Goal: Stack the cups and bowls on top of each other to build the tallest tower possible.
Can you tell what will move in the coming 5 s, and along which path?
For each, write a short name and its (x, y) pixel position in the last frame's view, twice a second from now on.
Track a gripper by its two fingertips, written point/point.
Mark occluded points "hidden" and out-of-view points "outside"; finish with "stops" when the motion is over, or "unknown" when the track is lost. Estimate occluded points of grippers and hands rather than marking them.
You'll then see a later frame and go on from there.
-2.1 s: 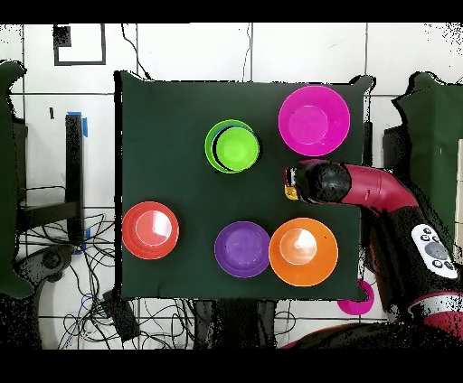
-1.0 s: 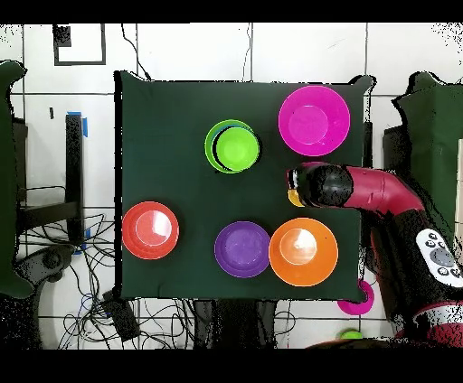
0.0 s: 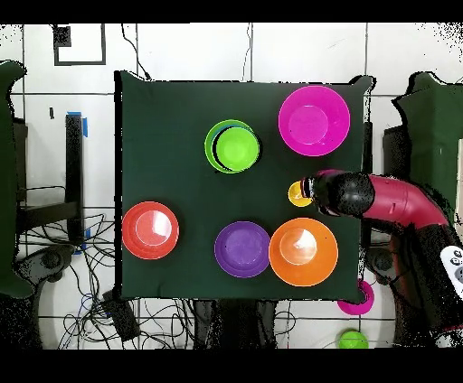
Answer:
yellow cup: (300, 194) (298, 196) (292, 202) (291, 202) (287, 191) (265, 168) (261, 176) (282, 177) (275, 181) (257, 183) (246, 164)
gripper: (308, 182)/(323, 181) (306, 193)/(319, 192) (295, 203)/(307, 202) (299, 201)/(300, 201) (300, 193)/(300, 193) (281, 166)/(281, 166) (276, 171)/(276, 171) (300, 176)/(300, 176) (293, 181)/(293, 181) (272, 180)/(272, 180) (265, 160)/(265, 160)

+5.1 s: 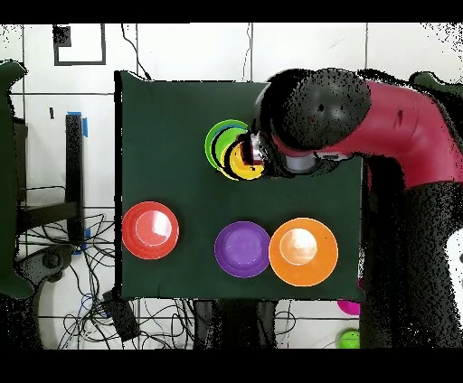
yellow cup: (244, 160) (237, 154) (234, 144) (238, 144) (244, 147) (247, 140) (243, 137) (239, 140) (240, 143) stops
gripper: (262, 157)/(262, 157) (253, 151)/(253, 151) (248, 142)/(248, 142) (252, 139)/(252, 139) (259, 149)/(259, 149) (263, 139)/(263, 139) (257, 137)/(257, 137) (251, 141)/(251, 141) (252, 144)/(252, 144) stops

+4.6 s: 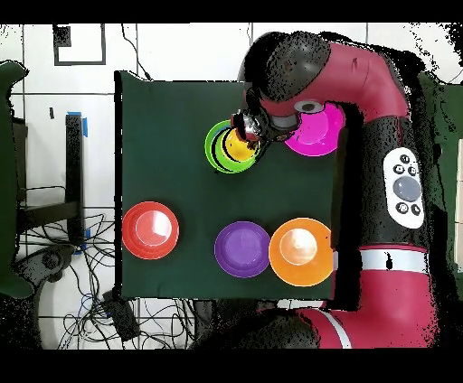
yellow cup: (242, 144) (242, 144) (242, 143) (242, 140) (242, 141) (239, 144) (237, 147) (237, 148) (238, 150) (239, 152) (239, 158)
gripper: (254, 145)/(254, 145) (254, 145)/(254, 145) (254, 144)/(254, 144) (255, 140)/(255, 140) (254, 142)/(254, 142) (250, 145)/(250, 145) (249, 147)/(249, 147) (249, 149)/(249, 149) (250, 149)/(250, 149) (252, 150)/(252, 150) (252, 159)/(252, 159)

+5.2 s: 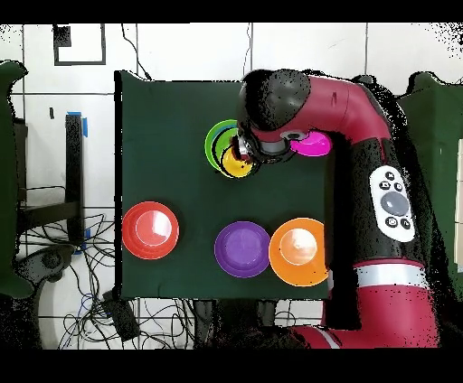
yellow cup: (237, 162) (235, 157) (234, 155) stops
gripper: (251, 161)/(251, 161) (248, 156)/(248, 156) (248, 153)/(248, 153) (247, 154)/(247, 154) (247, 152)/(247, 152) (248, 147)/(248, 147) (247, 148)/(247, 148) (245, 155)/(245, 155) (244, 155)/(244, 155) (244, 150)/(244, 150) (245, 150)/(245, 150)

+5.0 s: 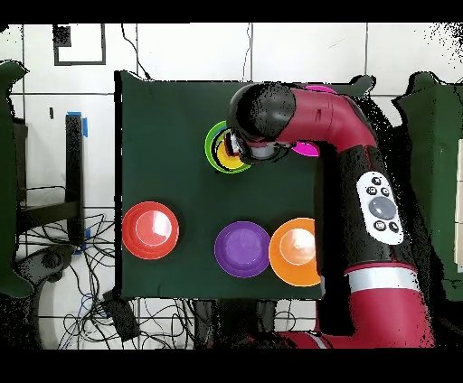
small green bowl: (236, 150) (236, 150) (236, 150) (236, 150) (236, 151) (235, 156) (234, 159) (234, 159) (234, 159) (241, 157) (241, 157)
gripper: (245, 150)/(245, 150) (246, 151)/(246, 151) (246, 151)/(246, 151) (246, 151)/(246, 151) (246, 151)/(246, 151) (247, 154)/(247, 154) (247, 156)/(247, 156) (247, 156)/(247, 156) (247, 156)/(247, 156) (239, 158)/(255, 155) (239, 158)/(255, 155)

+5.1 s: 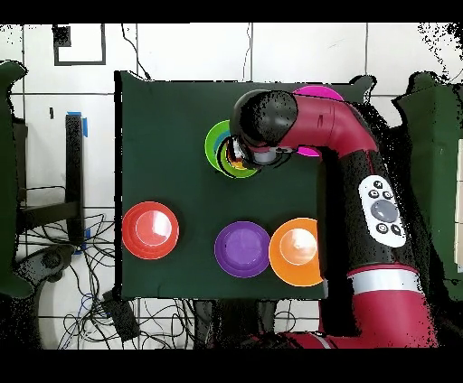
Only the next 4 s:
yellow cup: (240, 155) (237, 154) (238, 155) (268, 178) hidden hidden hidden hidden hidden
small green bowl: (241, 157) (237, 154) (240, 156) (266, 178) (309, 189) (323, 179) (323, 173) stops
small blue bowl: (234, 149) (232, 148) (234, 149) (247, 165) (256, 177) (260, 173) (263, 165) stops
purple cup: hidden hidden hidden (257, 176) (268, 178) (275, 172) (278, 163) (278, 160) hidden
gripper: (239, 158)/(255, 155) (238, 158)/(254, 155) (241, 148)/(259, 146) (242, 144)/(260, 142) (243, 149)/(261, 146) (246, 147)/(265, 145) (246, 146)/(265, 144) (254, 112)/(273, 110) (264, 90)/(284, 89)

